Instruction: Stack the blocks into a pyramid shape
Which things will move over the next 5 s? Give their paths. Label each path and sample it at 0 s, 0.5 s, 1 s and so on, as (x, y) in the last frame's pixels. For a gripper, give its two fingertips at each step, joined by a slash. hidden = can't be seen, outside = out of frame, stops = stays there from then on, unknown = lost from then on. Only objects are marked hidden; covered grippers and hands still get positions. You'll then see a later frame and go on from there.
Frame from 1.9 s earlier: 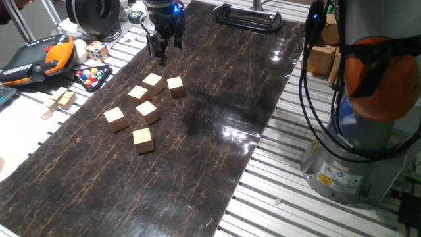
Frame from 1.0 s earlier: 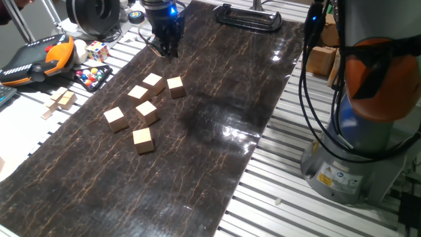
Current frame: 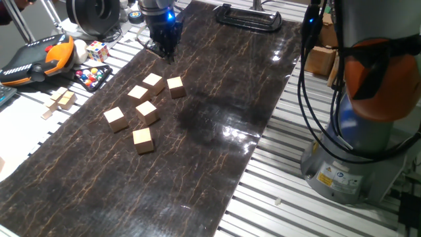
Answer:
gripper: (170, 61)/(170, 61) (166, 67)/(166, 67) (162, 70)/(162, 70) (158, 75)/(158, 75) (157, 77)/(157, 77) (157, 77)/(157, 77) (156, 77)/(156, 77) (158, 78)/(158, 78) (162, 77)/(162, 77) (167, 78)/(167, 78) (171, 80)/(171, 80)

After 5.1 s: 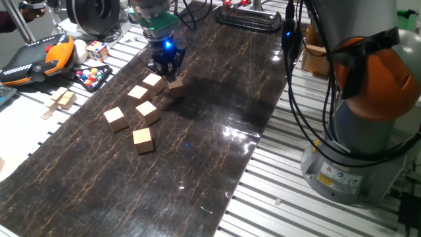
wooden cube: (176, 87) (176, 87) (176, 87) (176, 87) (176, 87) (176, 87) (176, 87) (177, 87) (177, 87) (178, 85) (180, 77)
gripper: (171, 80)/(171, 80) (171, 80)/(171, 80) (171, 80)/(171, 80) (172, 78)/(172, 78) (168, 83)/(181, 77) (162, 85)/(185, 76) (162, 86)/(185, 78) (162, 87)/(186, 80) (164, 89)/(186, 82) (170, 88)/(183, 84) (172, 80)/(186, 76)

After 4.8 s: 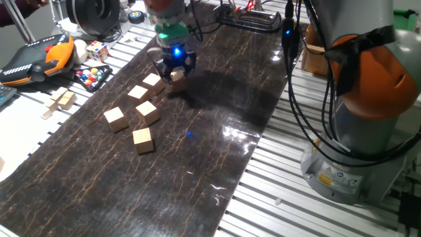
wooden cube: (179, 81) (182, 72) (178, 72) (175, 72) (172, 72) (170, 73) (168, 74) (168, 74) (168, 74) (165, 74) (163, 74)
gripper: (171, 84)/(184, 80) (174, 74)/(187, 72) (174, 71)/(188, 70) (168, 69)/(182, 70) (167, 71)/(180, 74) (163, 71)/(176, 74) (162, 72)/(175, 75) (162, 72)/(175, 75) (162, 72)/(175, 75) (161, 72)/(172, 76) (157, 71)/(169, 75)

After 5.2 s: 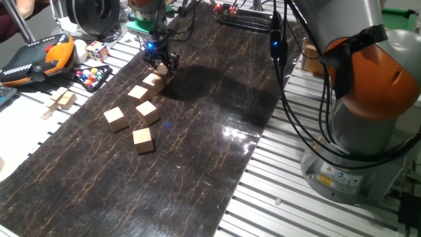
gripper: (157, 71)/(169, 75) (155, 72)/(167, 76) (155, 72)/(167, 76) (154, 73)/(166, 77) (154, 73)/(166, 77) (153, 73)/(165, 77) (154, 73)/(165, 77) (153, 74)/(165, 78) (153, 73)/(166, 78) (150, 70)/(169, 77) (148, 64)/(168, 71)

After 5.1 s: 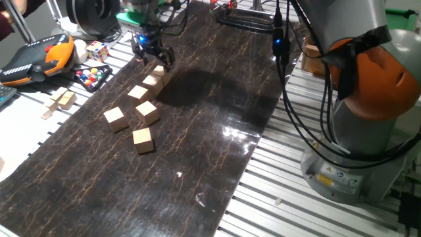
gripper: (147, 63)/(167, 71) (139, 70)/(160, 79) (130, 77)/(151, 87) (129, 81)/(149, 90) (128, 86)/(148, 95) (127, 89)/(147, 98) (132, 93)/(145, 98) (134, 92)/(147, 97) (137, 91)/(150, 95) stops

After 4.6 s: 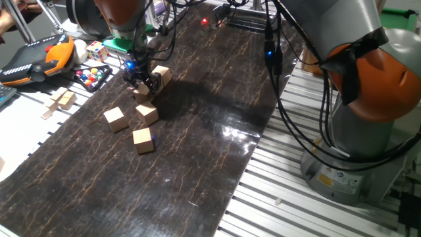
gripper: (138, 91)/(151, 95) (139, 91)/(151, 95) (139, 91)/(151, 95) (139, 91)/(151, 95) (139, 91)/(151, 95) (139, 91)/(152, 95) (139, 90)/(151, 95) (137, 89)/(153, 95) (133, 83)/(153, 90) (129, 81)/(151, 88) (126, 90)/(151, 94)

